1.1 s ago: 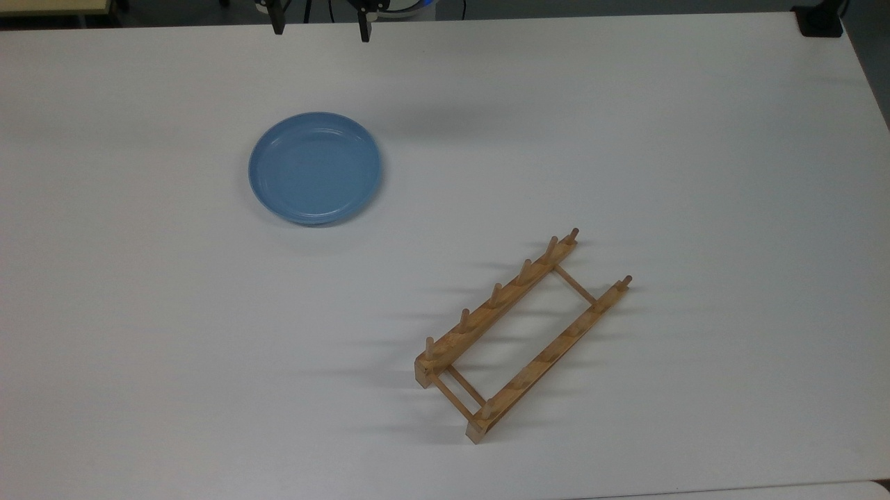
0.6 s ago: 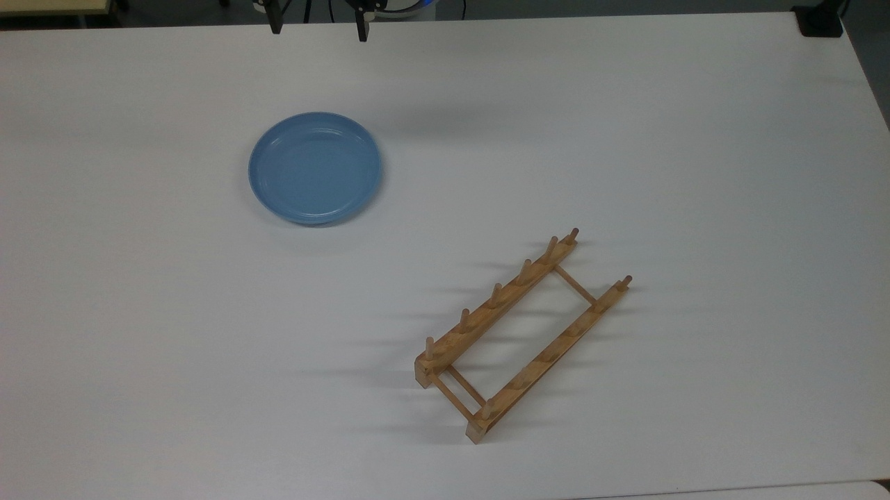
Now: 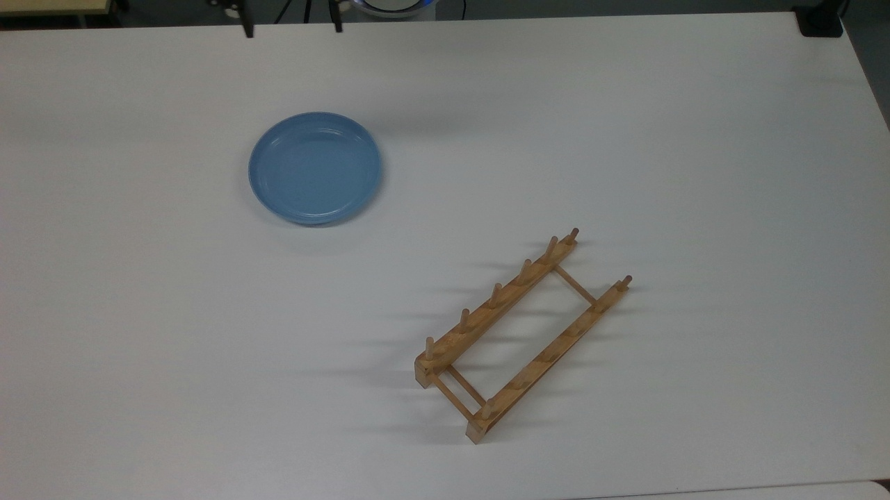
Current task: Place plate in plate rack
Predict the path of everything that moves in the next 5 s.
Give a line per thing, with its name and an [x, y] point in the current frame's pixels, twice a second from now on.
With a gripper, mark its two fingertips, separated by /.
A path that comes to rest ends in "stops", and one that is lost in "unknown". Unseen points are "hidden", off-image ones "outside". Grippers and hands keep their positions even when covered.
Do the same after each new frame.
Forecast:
blue plate: [316, 168] [316, 168] [316, 168] [316, 168] [315, 174] [312, 187] [301, 195] [319, 209] [369, 246] [429, 291] [453, 314]
black two-finger gripper: [250, 36]/[339, 31] [198, 95]/[279, 83] [207, 164]/[273, 156] [222, 184]/[276, 178] [235, 192]/[266, 188] [242, 194]/[251, 194] [223, 186]/[232, 186] [227, 179]/[238, 181] [279, 197]/[292, 198] [348, 226]/[362, 225] [376, 248]/[389, 245]

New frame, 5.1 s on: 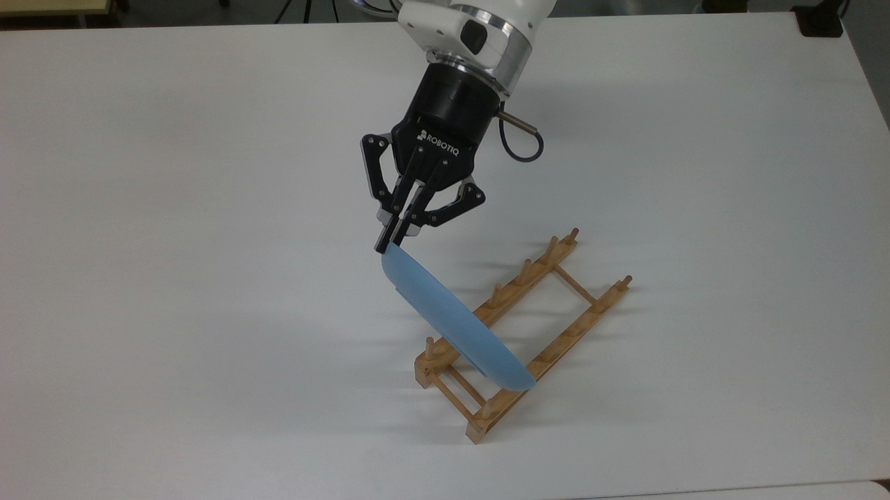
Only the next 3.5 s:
blue plate: [456, 318] [470, 332] [472, 340] [465, 349] [473, 356] stops
black two-finger gripper: [380, 251]/[392, 249] [393, 268]/[405, 266] [401, 274]/[418, 279] [390, 260]/[431, 280] [368, 225]/[458, 266] [366, 158]/[452, 200] [378, 53]/[455, 94] outside

